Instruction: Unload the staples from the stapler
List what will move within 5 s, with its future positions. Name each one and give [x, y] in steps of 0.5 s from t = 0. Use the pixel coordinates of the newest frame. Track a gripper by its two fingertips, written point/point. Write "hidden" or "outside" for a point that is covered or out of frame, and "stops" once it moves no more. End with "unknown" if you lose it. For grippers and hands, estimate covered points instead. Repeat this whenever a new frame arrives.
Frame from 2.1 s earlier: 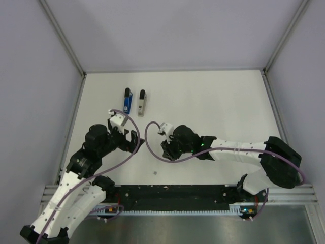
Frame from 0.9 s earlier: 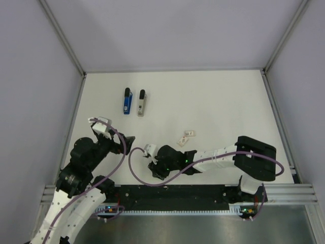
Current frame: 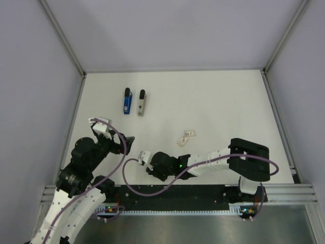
robot's left gripper: [116, 131]/[133, 136] [116, 131]/[133, 136] [116, 131]/[133, 137] [116, 131]/[133, 137] [116, 132]/[133, 137] [116, 132]/[133, 137] [116, 132]/[133, 137] [123, 134]/[139, 139] [140, 137]/[153, 141] [154, 142]/[167, 145] [161, 143]/[172, 146]
robot's right gripper: [154, 175]/[155, 173] [154, 173]/[154, 172] [159, 161]/[160, 160] [184, 134]/[186, 133] [190, 134]/[191, 133] [191, 133]/[192, 132] [190, 133]/[193, 132] [192, 126]/[196, 125] [195, 125]/[198, 125] [194, 128]/[196, 128] [194, 130]/[196, 130]

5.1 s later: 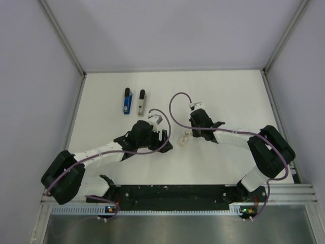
small strip of staples: [187, 133] [188, 134] [189, 135] [191, 138] [193, 143] [193, 146] hidden hidden hidden [196, 151] [196, 151]
white staple box sleeve: [183, 141] [183, 141] [184, 141] [185, 142] [186, 146] [186, 150] [187, 152] stops
white staple box tray: [189, 133] [191, 134] [191, 135] [193, 138] [194, 142] [195, 147] [195, 150] stops
robot's left gripper: [162, 144]/[172, 147] [165, 145]/[175, 148] [169, 147]/[179, 150] [171, 147]/[181, 150] [172, 147]/[181, 150] [172, 148]/[182, 151] [171, 150]/[180, 153] [170, 153]/[179, 156] [170, 156]/[179, 160] [172, 158]/[180, 161] [174, 158]/[182, 161]
robot's right gripper: [194, 131]/[196, 131] [195, 132]/[196, 132] [196, 131]/[196, 131] [196, 134]/[196, 134] [198, 139]/[198, 139] [198, 143]/[198, 143] [199, 145]/[199, 145] [201, 145]/[204, 145] [202, 145]/[207, 144] [202, 145]/[205, 144] [201, 147]/[203, 146]

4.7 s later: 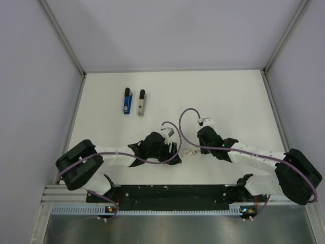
robot's left gripper: [173, 158]/[181, 161] [175, 157]/[183, 160] [177, 156]/[185, 159] [178, 155]/[186, 158] [179, 155]/[187, 157] [181, 155]/[186, 157] [179, 154]/[182, 154] stops
robot's right gripper: [201, 146]/[204, 146] [201, 147]/[202, 146] [201, 147]/[201, 147] [203, 148]/[204, 148] [202, 148]/[202, 148] [201, 148]/[201, 148] [201, 148]/[201, 148] [201, 148]/[201, 148] [200, 149]/[201, 149] [199, 150]/[199, 150] [198, 152]/[198, 151]

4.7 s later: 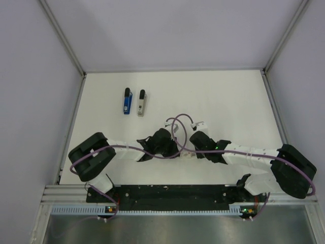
white staple box tray: [193, 155] [193, 155] [193, 156] [193, 156] [192, 157] [190, 157] [188, 157] stops
robot's left gripper: [180, 154]/[180, 154] [180, 154]/[180, 154] [179, 156]/[179, 156] [180, 157]/[180, 157] [178, 158]/[178, 158] [177, 158]/[177, 158] [177, 158]/[177, 158] [175, 157]/[176, 157] [172, 157]/[173, 157] [176, 155]/[176, 155] [177, 155]/[177, 155]
robot's right gripper: [199, 151]/[199, 151] [198, 152]/[198, 152] [198, 152]/[198, 152] [197, 153]/[198, 153] [197, 154]/[197, 154] [196, 154]/[197, 154] [192, 154]/[192, 154] [192, 154]/[193, 153] [193, 151]/[196, 151] [197, 154]/[198, 154] [193, 156]/[193, 156]

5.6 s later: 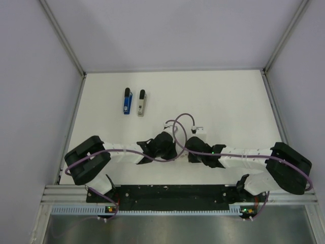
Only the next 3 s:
robot's left gripper: [177, 155]/[177, 155] [176, 154]/[176, 154] [174, 148]/[179, 150] [162, 128]/[179, 135] [153, 117]/[171, 125] [148, 115]/[166, 123] [145, 116]/[163, 125]
robot's right gripper: [189, 156]/[189, 156] [188, 155]/[188, 155] [192, 144]/[198, 143] [192, 130]/[210, 128] [196, 121]/[216, 120] [199, 118]/[220, 117] [200, 116]/[220, 115]

